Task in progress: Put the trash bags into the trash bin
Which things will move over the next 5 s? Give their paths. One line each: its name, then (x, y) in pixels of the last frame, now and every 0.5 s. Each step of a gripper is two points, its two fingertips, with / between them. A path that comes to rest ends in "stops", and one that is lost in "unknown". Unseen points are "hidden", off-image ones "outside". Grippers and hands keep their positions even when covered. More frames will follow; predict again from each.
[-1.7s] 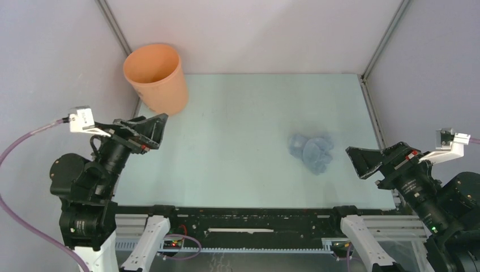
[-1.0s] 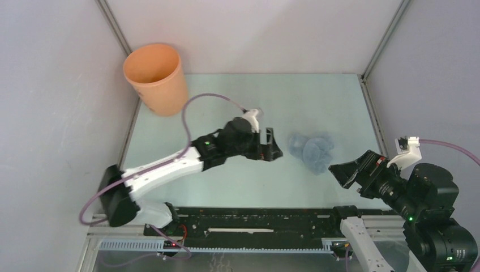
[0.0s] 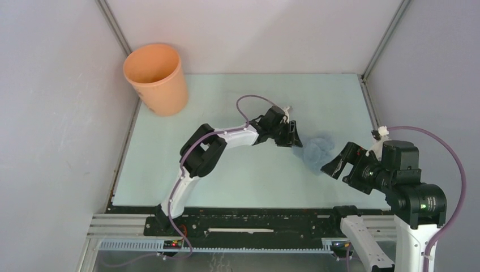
light blue plastic bag: (314, 152) (279, 148) (258, 155) (260, 161) (273, 158) (265, 161) (264, 147) (264, 132) (257, 146) (257, 166) (256, 161)
robot's left gripper: (294, 146)/(302, 145) (278, 143)/(278, 143) (262, 151)/(262, 151) (265, 144)/(265, 144) (266, 145)/(266, 145) (261, 146)/(261, 146) (256, 146)/(256, 146) (232, 100)/(232, 100) (239, 167)/(239, 167) (245, 180)/(245, 180) (241, 174)/(241, 174)
robot's right gripper: (323, 167)/(343, 177) (313, 168)/(332, 177) (285, 147)/(299, 155) (283, 134)/(295, 147) (291, 130)/(300, 138) (284, 130)/(291, 147) (281, 129)/(281, 129) (304, 98)/(304, 98) (290, 153)/(301, 159) (283, 148)/(294, 153) (278, 139)/(283, 136)

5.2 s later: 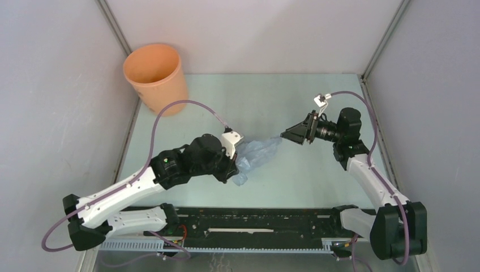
light blue plastic bag: (255, 157) (249, 153) (245, 163) (243, 169) (241, 172) (246, 169) (239, 161) (227, 133) (245, 120) (249, 133) (246, 139)
robot's left gripper: (238, 171)/(238, 171) (236, 160)/(236, 160) (236, 154)/(236, 154) (234, 153)/(234, 153) (237, 150)/(237, 150) (237, 148)/(237, 148) (239, 144)/(239, 144) (226, 100)/(226, 100) (246, 136)/(246, 136) (246, 159)/(261, 157) (200, 146)/(218, 140)
robot's right gripper: (281, 134)/(285, 131) (269, 140)/(273, 140) (264, 135)/(265, 134) (260, 131)/(262, 132) (241, 144)/(244, 148) (241, 136)/(241, 141) (235, 144)/(235, 146) (274, 105)/(284, 111) (285, 136)/(296, 142) (281, 146)/(293, 153) (251, 147)/(267, 152)

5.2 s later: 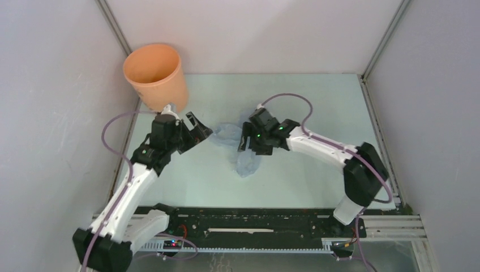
light blue plastic bag: (243, 141) (245, 141) (245, 138) (255, 139) (261, 141) (260, 113) (251, 92) (251, 123) (266, 67) (265, 106) (262, 102)
robot's left gripper: (195, 141)/(211, 131) (201, 146)/(216, 136) (210, 141)/(223, 133) (221, 149)/(231, 143) (223, 154)/(233, 148) (233, 111)/(233, 111) (189, 75)/(189, 75) (221, 132)/(221, 132) (205, 62)/(205, 62) (227, 137)/(227, 137) (232, 69)/(232, 69)
robot's right gripper: (239, 151)/(256, 154) (237, 163)/(253, 162) (255, 147)/(255, 147) (265, 156)/(265, 156) (272, 155)/(272, 155) (281, 125)/(281, 125) (288, 93)/(288, 93) (277, 146)/(277, 146) (300, 95)/(300, 95) (283, 152)/(283, 152) (294, 100)/(294, 100)

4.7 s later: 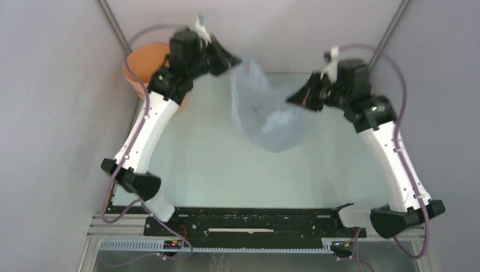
light blue plastic bag: (266, 111) (260, 96) (269, 76) (258, 106) (275, 40) (268, 100) (277, 109) (283, 169) (278, 178) (277, 159) (276, 140)
robot's left gripper: (241, 62)/(241, 62) (226, 133)/(226, 133) (232, 63)/(232, 63) (225, 131)/(225, 131) (234, 42)/(234, 42) (234, 138)/(234, 138) (223, 38)/(223, 38) (232, 128)/(232, 128) (240, 59)/(240, 59) (240, 106)/(240, 106) (244, 98)/(245, 98)
robot's right gripper: (286, 102)/(286, 102) (282, 155)/(282, 155) (298, 94)/(298, 94) (290, 150)/(290, 150) (305, 96)/(305, 96) (294, 156)/(294, 156) (314, 80)/(314, 80) (301, 156)/(301, 156) (308, 105)/(308, 105) (305, 134)/(305, 134) (309, 135)/(309, 135)

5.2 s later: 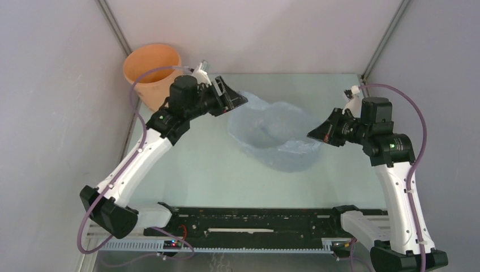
light blue plastic bag: (275, 134) (277, 142) (278, 147) (280, 150) (279, 150) (279, 150) (281, 151) (294, 153) (302, 155) stops
orange trash bin: (157, 78) (157, 78) (157, 78) (157, 78) (155, 81) (154, 83) (166, 100) (198, 117) (219, 121) stops
robot's left gripper: (236, 104)/(246, 99) (177, 95)/(199, 87) (157, 71)/(179, 64) (161, 63)/(177, 57) (173, 69)/(179, 67) (180, 69)/(180, 69) (193, 85)/(193, 85) (225, 105)/(225, 105) (242, 111)/(255, 112) (246, 109)/(263, 118) (257, 153)/(268, 173)
robot's right gripper: (309, 134)/(309, 134) (312, 133)/(312, 133) (314, 140)/(314, 140) (315, 138)/(315, 138) (315, 137)/(315, 137) (315, 136)/(315, 136) (316, 134)/(316, 134) (327, 134)/(327, 134) (329, 138)/(329, 138) stops

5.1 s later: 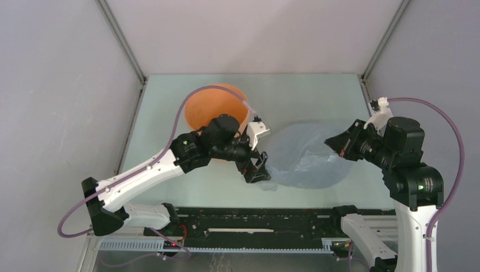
light blue plastic bag: (305, 156) (305, 156) (297, 154) (286, 151) (251, 122) (212, 94) (207, 75) (216, 66) (211, 80) (212, 87) (216, 81)
robot's left gripper: (261, 157)/(270, 177) (260, 158)/(271, 176) (266, 164)/(266, 164) (262, 105)/(262, 105) (209, 34)/(209, 34) (139, 7)/(139, 7) outside (191, 11)/(191, 11) (156, 33)/(156, 33) (183, 46)/(183, 46) (152, 44)/(175, 34)
robot's right gripper: (326, 140)/(326, 140) (325, 140)/(325, 140) (323, 139)/(323, 139) (320, 134)/(320, 134) (301, 76)/(301, 76) (251, 29)/(251, 29) (241, 31)/(241, 31) (243, 68)/(243, 68) (245, 80)/(245, 80) (268, 85)/(268, 85) (272, 85)/(272, 85)

